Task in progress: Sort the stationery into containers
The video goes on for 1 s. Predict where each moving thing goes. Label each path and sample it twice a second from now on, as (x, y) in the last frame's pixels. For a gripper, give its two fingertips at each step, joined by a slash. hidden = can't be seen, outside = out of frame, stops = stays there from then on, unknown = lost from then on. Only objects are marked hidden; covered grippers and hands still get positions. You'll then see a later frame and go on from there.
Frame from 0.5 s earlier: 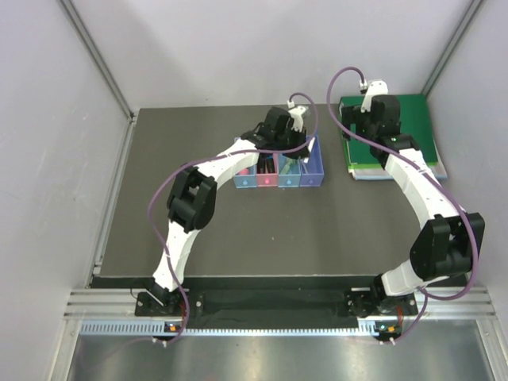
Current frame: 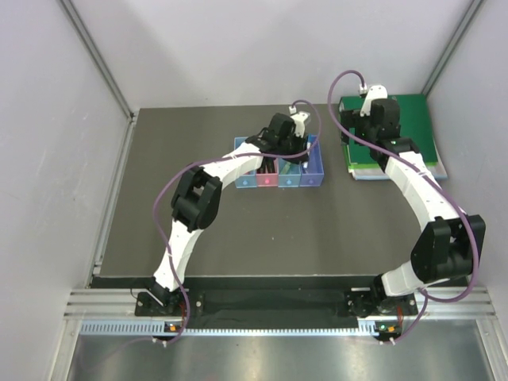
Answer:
robot's left gripper: (304, 158)/(308, 159) (302, 153)/(318, 160) (256, 117)/(281, 128)

